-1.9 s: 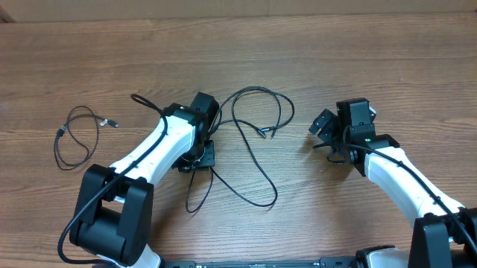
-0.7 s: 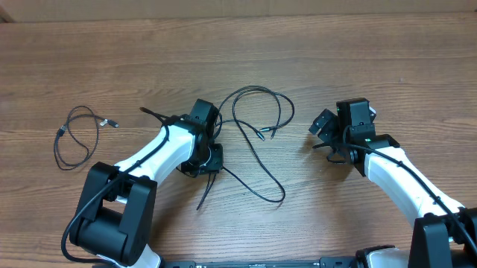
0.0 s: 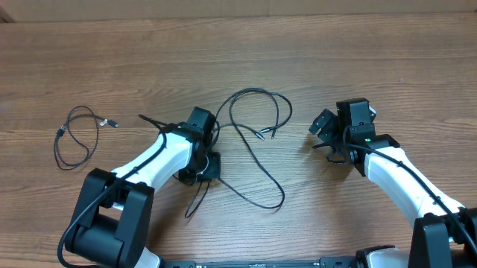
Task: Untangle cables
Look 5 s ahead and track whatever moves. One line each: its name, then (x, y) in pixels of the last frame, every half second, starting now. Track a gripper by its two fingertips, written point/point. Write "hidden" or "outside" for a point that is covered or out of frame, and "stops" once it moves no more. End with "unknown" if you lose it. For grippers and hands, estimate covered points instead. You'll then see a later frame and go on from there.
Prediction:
long black cable with black plugs: (223, 143) (217, 130) (211, 119) (190, 86) (180, 97) (169, 81) (138, 95) (110, 103) (106, 117) (103, 130) (104, 135)
long black cable with silver plugs: (247, 147) (241, 147) (240, 142) (234, 136) (228, 133) stops
robot's left gripper: (209, 179)/(209, 179) (208, 135)/(208, 135) (205, 108)/(205, 108) (188, 41)/(188, 41) (166, 11)/(166, 11) (146, 17)/(146, 17) (87, 15)/(88, 15) (62, 58)/(62, 57) (57, 117)/(57, 117) (50, 143)/(50, 143) (57, 145)/(77, 119)

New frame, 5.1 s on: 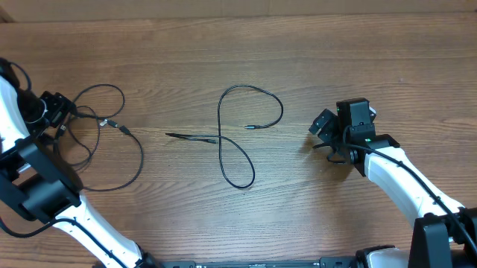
long black cable with black plugs: (105, 136) (105, 136) (105, 136) (105, 136) (105, 136) (104, 136) (97, 132) (85, 126) (79, 121) stops
robot's left gripper: (66, 140)/(82, 118) (113, 120)/(119, 114) (127, 138)/(137, 131) (134, 149)/(142, 142) (134, 149)/(143, 142) (137, 145)/(138, 144) (125, 126)/(125, 126) (100, 104)/(100, 104) (90, 94)/(101, 89) (103, 103)/(133, 86) (114, 117)/(142, 98)

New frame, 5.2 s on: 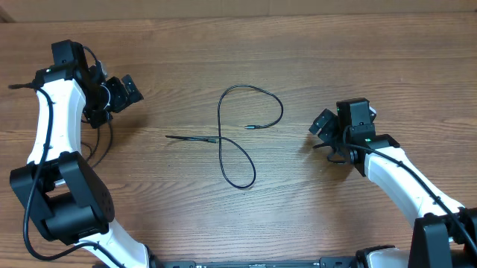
robot's right gripper: (318, 122)/(345, 142) (318, 122)/(345, 142) (318, 122)/(345, 142) (318, 122)/(345, 142) (318, 122)/(345, 142) (318, 122)/(345, 142) (318, 122)/(345, 142) (318, 122)/(345, 142) (318, 122)/(345, 142) (318, 121)/(344, 142) (253, 109)/(280, 122)

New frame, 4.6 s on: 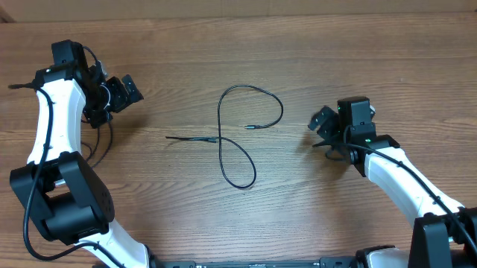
long black cable with silver plugs: (228, 136) (228, 136) (228, 137) (247, 130) stops
robot's right gripper: (315, 115)/(339, 136) (244, 121)/(272, 132) (244, 160)/(260, 163) (263, 153)/(288, 163) (292, 164)/(292, 164) (303, 169)/(322, 179) (278, 140)/(303, 156) (272, 149)/(297, 169) (272, 150)/(294, 171) (275, 141)/(292, 162) (276, 141)/(302, 159)

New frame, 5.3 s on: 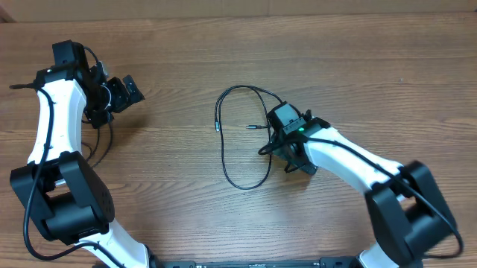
robot's right gripper: (278, 147)/(307, 162) (279, 147)/(305, 160) (283, 149)/(297, 156) (278, 147)/(288, 153) (260, 137)/(289, 153) (260, 137)/(289, 153) (260, 137)/(289, 153) (260, 137)/(289, 153) (260, 137)/(289, 153) (254, 128)/(281, 144) (260, 133)/(276, 141)

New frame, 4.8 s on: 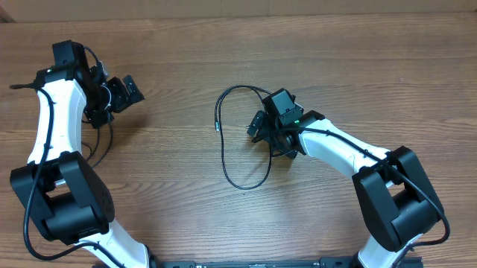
long black cable with silver plugs: (247, 130) (244, 129) (244, 129) (244, 129) (241, 127) (240, 125) (241, 124) (238, 123) (236, 122) (234, 122) (232, 121)
robot's left gripper: (116, 118)/(143, 98) (116, 118)/(143, 98) (143, 130)/(169, 111) (186, 126)/(195, 122) (203, 141)/(219, 138) (202, 142)/(227, 137) (231, 137)/(249, 137) (257, 145)/(270, 149) (259, 146)/(259, 146) (245, 144)/(245, 144) (235, 147)/(235, 147)
robot's right gripper: (254, 128)/(282, 144) (265, 138)/(265, 138) (258, 134)/(268, 137) (248, 119)/(275, 127) (262, 125)/(262, 125) (257, 128)/(257, 128) (261, 125)/(261, 125) (260, 123)/(260, 123) (258, 119)/(263, 126) (267, 121)/(288, 138) (320, 115)/(339, 140)

